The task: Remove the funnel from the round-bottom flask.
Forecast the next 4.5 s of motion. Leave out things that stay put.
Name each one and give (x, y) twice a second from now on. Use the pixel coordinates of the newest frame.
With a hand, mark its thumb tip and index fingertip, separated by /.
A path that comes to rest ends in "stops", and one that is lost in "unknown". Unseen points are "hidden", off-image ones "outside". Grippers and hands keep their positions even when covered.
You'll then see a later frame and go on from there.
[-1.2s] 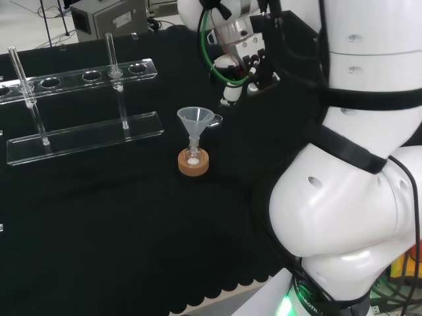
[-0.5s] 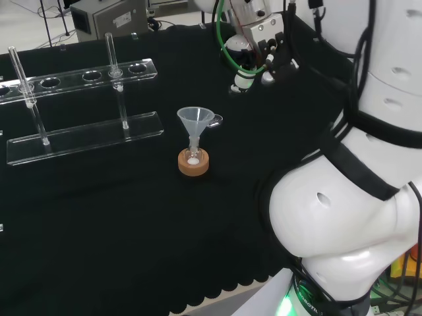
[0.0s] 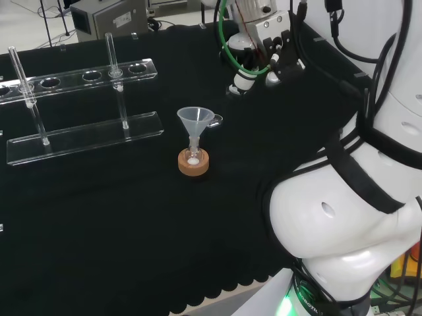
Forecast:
translucent plastic funnel: (195, 124) (195, 124) (195, 124) (195, 124) (195, 124) (195, 124) (195, 124) (196, 125) (196, 123) (194, 111)
five-fingered robot hand: (231, 94)/(226, 61) (216, 99)/(211, 66) (200, 104)/(197, 71) (193, 111)/(191, 81) (188, 118)/(186, 91) (188, 123)/(186, 96) (188, 127)/(186, 100) (191, 131)/(188, 108) (194, 133)/(192, 113) (193, 123)/(190, 102)

